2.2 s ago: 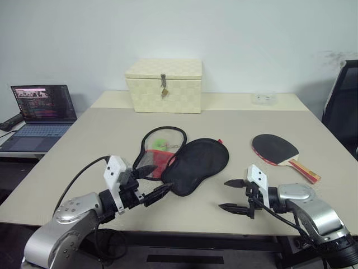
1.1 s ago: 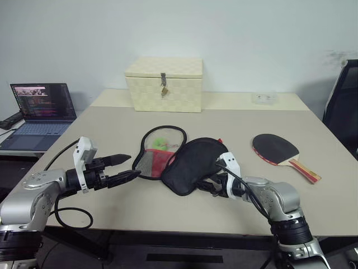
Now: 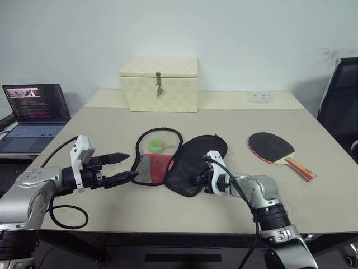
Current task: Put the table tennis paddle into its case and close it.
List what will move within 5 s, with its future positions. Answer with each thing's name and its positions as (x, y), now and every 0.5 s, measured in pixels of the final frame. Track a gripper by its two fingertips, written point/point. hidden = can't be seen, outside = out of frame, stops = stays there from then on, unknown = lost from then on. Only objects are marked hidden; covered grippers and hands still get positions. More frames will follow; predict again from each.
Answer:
table tennis paddle: (276, 152) (276, 152) (276, 152) (279, 152) (277, 152) (275, 151) (276, 151) (272, 147) (248, 139) (219, 145) (211, 149)
black and red paddle case: (177, 161) (191, 164) (205, 164) (207, 164) (205, 164) (204, 164) (205, 164) (202, 165) (194, 166) stops
green plush ring zipper charm: (157, 146) (166, 146) (178, 147) stops
left gripper: (130, 156)/(139, 173) (143, 154)/(151, 172) (153, 151)/(160, 169) (157, 153)/(164, 171) (159, 151)/(166, 170) (160, 149)/(168, 169) (160, 149)/(167, 169) (160, 148)/(167, 168) (158, 147)/(166, 166) (155, 146)/(163, 165) (154, 144)/(162, 163)
right gripper: (194, 178)/(190, 180) (212, 178)/(208, 181) (231, 178)/(227, 180) (260, 160)/(248, 169) (274, 159)/(263, 168) (286, 159)/(277, 167) (287, 163)/(282, 166) (281, 162)/(275, 165) (257, 157)/(251, 160) (229, 163)/(224, 165) (220, 166)/(214, 169)

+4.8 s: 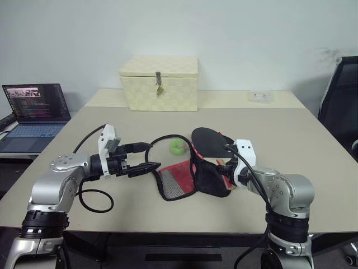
table tennis paddle: (212, 149) (212, 151) (216, 155) (218, 155) (216, 155) (216, 156) (215, 156) (219, 156) stops
left gripper: (153, 145)/(162, 164) (153, 144)/(162, 163) (152, 145)/(161, 163) (149, 146)/(158, 165) (148, 147)/(157, 165) (141, 149)/(151, 165) (128, 164)/(135, 170) (152, 165)/(154, 167) (160, 165)/(162, 167) (148, 168)/(150, 170) (161, 166)/(163, 168)
right gripper: (222, 165)/(216, 168) (220, 167)/(214, 169) (223, 169)/(216, 171) (239, 169)/(222, 178) (228, 182)/(214, 193) (229, 175)/(215, 188) (230, 156)/(219, 173) (228, 159)/(218, 177) (230, 161)/(220, 179) (234, 163)/(224, 182) (233, 163)/(223, 183)

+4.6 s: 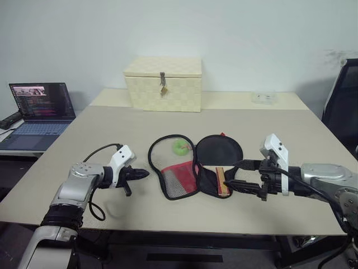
table tennis paddle: (219, 156) (222, 157) (224, 157) (222, 157) (220, 157) (216, 157) (216, 157) (201, 166) (191, 178) (192, 181) (193, 181)
black and red paddle case: (195, 166) (200, 163) (204, 162) (210, 162) (216, 163) (215, 163) (214, 163) (199, 172) (189, 185) (191, 189) (192, 189)
green plush ring zipper charm: (180, 147) (184, 147) (186, 147) (184, 147) (182, 147) (178, 147) (178, 147) (167, 151) (162, 155) stops
left gripper: (148, 171)/(150, 173) (165, 165)/(167, 167) (178, 159)/(180, 161) (176, 152)/(177, 155) (173, 146)/(175, 149) (164, 145)/(166, 147) (162, 146)/(163, 148) (160, 171)/(161, 173) (162, 182)/(164, 185) (160, 175)/(162, 177) (152, 158)/(155, 161)
right gripper: (233, 164)/(223, 183) (233, 163)/(223, 183) (233, 163)/(224, 182) (236, 167)/(224, 178) (239, 170)/(224, 175) (228, 169)/(216, 171) (225, 170)/(221, 172) (211, 179)/(208, 182) (204, 192)/(200, 195) (206, 189)/(200, 196) (206, 171)/(194, 186)

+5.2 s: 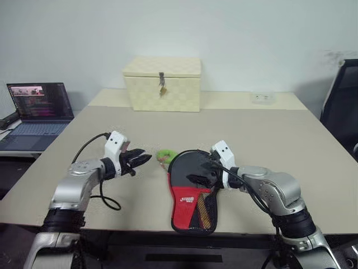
green plush ring zipper charm: (167, 156) (165, 157) (165, 157) (168, 152) (179, 143) (191, 139) (204, 141) (214, 149) (225, 156) (217, 155) (217, 155)
left gripper: (145, 151)/(152, 156) (161, 153)/(167, 156) (167, 154)/(171, 156) (168, 149)/(170, 150) (177, 139)/(179, 141) (191, 134)/(193, 137) (205, 138)/(207, 140) (217, 146)/(219, 148) (229, 154)/(230, 156) (227, 120)/(241, 132) (189, 127)/(203, 138)
right gripper: (200, 165)/(186, 177) (199, 166)/(184, 178) (190, 164)/(176, 177) (187, 164)/(174, 178) (191, 170)/(179, 183) (195, 175)/(183, 188) (196, 177)/(185, 190) (197, 178)/(185, 191) (197, 179)/(185, 192) (202, 178)/(189, 194) (230, 160)/(215, 173)

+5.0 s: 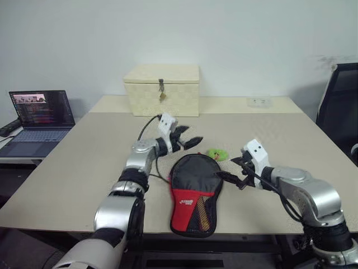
table tennis paddle: (198, 184) (198, 184) (197, 184) (196, 184) (200, 184) (205, 187) (205, 192) (203, 193) (200, 193) (198, 193) (195, 185)
black and red paddle case: (196, 192) (196, 192) (194, 192) (194, 192) (198, 192) (201, 195) (200, 200) (198, 202) (196, 201) (193, 201) (191, 194)
green plush ring zipper charm: (217, 155) (217, 155) (216, 155) (216, 155) (231, 166) (251, 199) (246, 228) (237, 231) (235, 230) (232, 229) (230, 222)
left gripper: (189, 127)/(203, 138) (188, 170)/(195, 186) (190, 171)/(197, 188) (193, 172)/(198, 190) (196, 172)/(202, 191) (202, 172)/(208, 190) (207, 170)/(214, 188) (203, 170)/(210, 187) (188, 173)/(194, 193) (172, 177)/(177, 198) (170, 176)/(175, 199)
right gripper: (230, 160)/(215, 173) (238, 152)/(226, 163) (225, 155)/(218, 161) (218, 156)/(214, 160) (231, 167)/(228, 170) (250, 201)/(248, 204) (245, 224)/(243, 232) (233, 202)/(232, 218) (228, 191)/(226, 201) (223, 179)/(220, 183) (216, 165)/(212, 168)

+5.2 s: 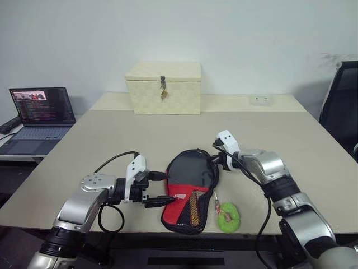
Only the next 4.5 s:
table tennis paddle: (193, 179) (189, 179) (195, 179) (195, 179) (195, 179) (195, 179) (199, 181) (202, 181) (204, 181) (194, 181)
black and red paddle case: (190, 189) (186, 188) (191, 188) (191, 188) (191, 188) (191, 188) (196, 190) (199, 190) (201, 189) (191, 189)
green plush ring zipper charm: (228, 217) (227, 215) (232, 217) (233, 214) (234, 212) (240, 211) (239, 226) (231, 260) (216, 249) (210, 243)
left gripper: (170, 176)/(176, 198) (178, 171)/(183, 194) (187, 165)/(191, 186) (190, 168)/(194, 188) (193, 170)/(197, 191) (194, 171)/(198, 192) (199, 172)/(203, 192) (201, 171)/(205, 191) (202, 170)/(207, 189) (182, 169)/(188, 187)
right gripper: (211, 158)/(208, 161) (204, 157)/(200, 160) (221, 157)/(212, 167) (226, 180)/(217, 192) (231, 202)/(222, 217) (239, 211)/(233, 219) (243, 225)/(240, 231) (237, 259)/(234, 264) (221, 237)/(219, 263) (238, 172)/(233, 184)

